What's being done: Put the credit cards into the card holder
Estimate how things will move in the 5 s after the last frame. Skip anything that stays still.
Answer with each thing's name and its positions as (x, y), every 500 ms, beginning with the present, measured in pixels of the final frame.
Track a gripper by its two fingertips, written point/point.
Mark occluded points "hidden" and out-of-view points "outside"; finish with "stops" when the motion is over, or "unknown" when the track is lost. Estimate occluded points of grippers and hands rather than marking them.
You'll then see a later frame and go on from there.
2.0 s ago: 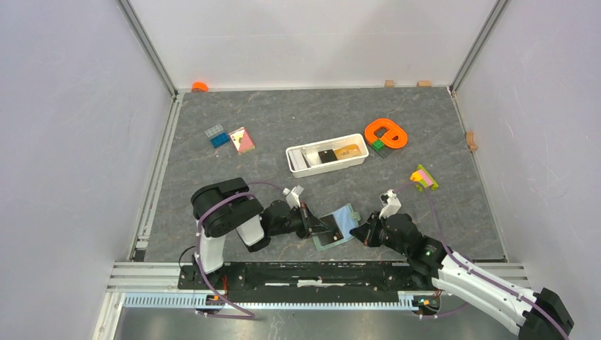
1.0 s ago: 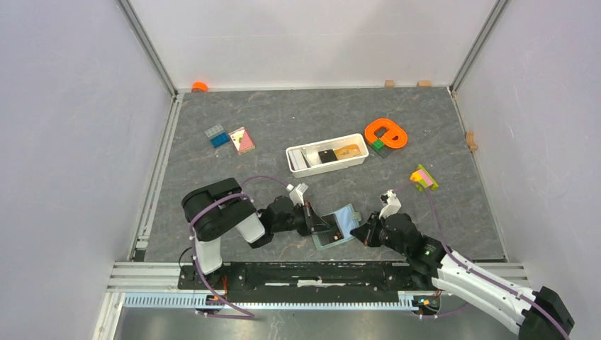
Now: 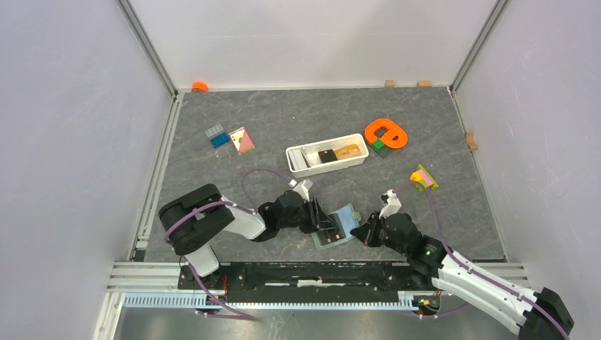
robot's left gripper: (330, 226)/(335, 225) (318, 228)/(327, 227) (329, 230)/(337, 230) (335, 230)/(343, 229) (336, 229)/(345, 228) stops
robot's right gripper: (353, 232)/(353, 232) (355, 232)/(355, 232) (355, 232)/(355, 232) (355, 231)/(368, 231) (364, 231)/(368, 230) (364, 231)/(367, 231) (364, 226)/(371, 226) (360, 220)/(370, 218) (359, 219)/(370, 217) (358, 219)/(369, 217) (356, 223)/(366, 221)

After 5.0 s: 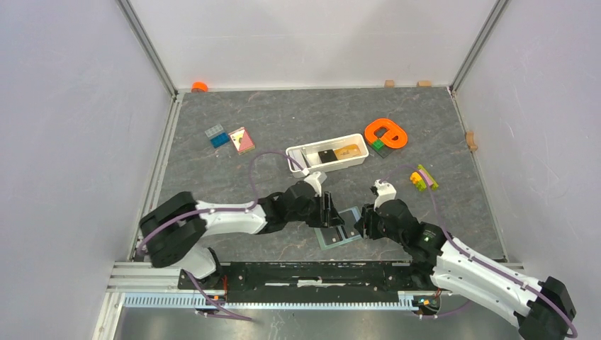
robot's left gripper: (333, 221)/(343, 222) (310, 233)/(320, 234) (312, 233)/(321, 233) (313, 233)/(321, 233) (313, 233)/(321, 233) (314, 234)/(320, 234) (314, 234)/(320, 234) (316, 234)/(321, 234) (304, 227)/(315, 226) (274, 210)/(293, 207) (252, 170)/(276, 172)
robot's right gripper: (355, 225)/(364, 223) (356, 229)/(364, 227) (355, 230)/(362, 227) (355, 230)/(363, 227) (353, 231)/(361, 229) (350, 232)/(357, 229) (344, 230)/(350, 228) (338, 231)/(343, 228) (331, 235)/(337, 230) (321, 223)/(336, 211) (313, 174)/(334, 161)

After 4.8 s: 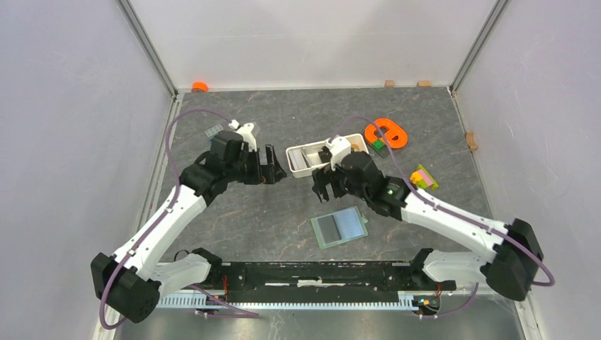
robot's left gripper: (263, 175)/(285, 175) (245, 176)/(270, 178) stops
robot's right gripper: (315, 186)/(336, 172) (305, 160)/(319, 150) (304, 161)/(313, 154) (309, 161)/(315, 156) (309, 162)/(312, 158) (307, 161)/(310, 159) (307, 158)/(309, 156) (307, 160)/(311, 157) (306, 161)/(309, 159) (301, 159)/(302, 158) (308, 155)/(316, 149)

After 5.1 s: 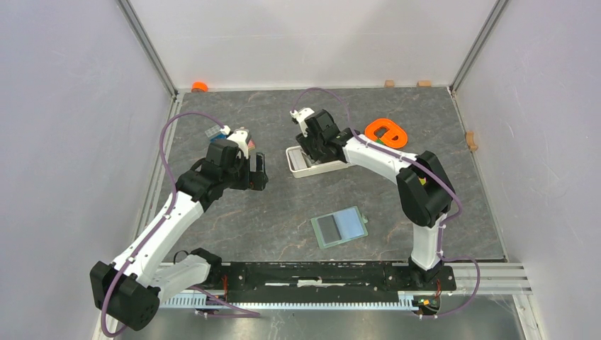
robot's left gripper: (241, 177)/(266, 179) (241, 176)/(266, 179) (241, 176)/(266, 179) (241, 176)/(266, 179) (241, 176)/(266, 179) (241, 176)/(266, 179) (241, 176)/(266, 179) (245, 175)/(269, 176) (280, 160)/(294, 152) (291, 146)/(300, 140) (300, 153)/(309, 147)
robot's right gripper: (310, 154)/(319, 148) (309, 161)/(317, 154) (310, 159)/(311, 157) (308, 155)/(309, 154) (310, 158)/(313, 155) (309, 157)/(310, 156) (308, 157)/(309, 156) (308, 151)/(308, 151) (311, 161)/(311, 161) stops

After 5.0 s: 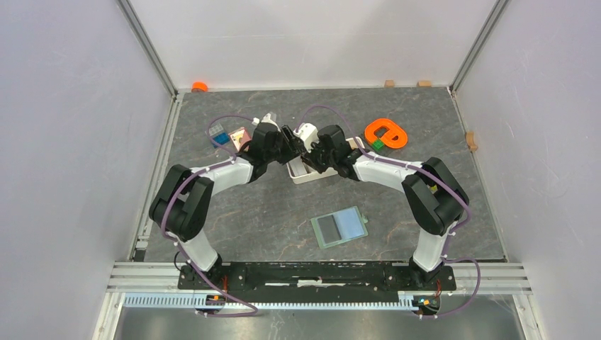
black credit card: hidden hidden hidden hidden hidden hidden (308, 164) (308, 164) (310, 169) (314, 176) (324, 184)
robot's left gripper: (300, 153)/(309, 147) (305, 155)/(310, 151) (305, 155)/(308, 153) (307, 155)/(309, 154) (309, 155)/(309, 155) (303, 157)/(303, 157) (299, 155)/(299, 155) (298, 151)/(298, 151) (301, 161)/(301, 161) (305, 166)/(305, 166) (309, 187)/(316, 188)
robot's right gripper: (311, 161)/(311, 161) (311, 161)/(311, 161) (312, 161)/(312, 161) (313, 161)/(313, 161) (314, 161)/(314, 161) (306, 171)/(316, 155) (317, 168)/(332, 152) (320, 167)/(337, 152) (320, 167)/(330, 159) (316, 171)/(319, 167) (327, 177)/(327, 177)

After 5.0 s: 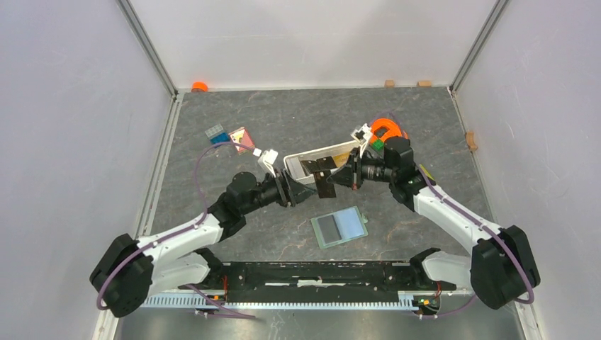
black credit card: (325, 184) (338, 211) (343, 224) stops
robot's left gripper: (309, 189)/(316, 190) (305, 228)/(314, 227) (308, 234)/(314, 234) (314, 234)/(316, 234) stops
robot's right gripper: (328, 178)/(328, 178) (344, 216)/(344, 216) stops

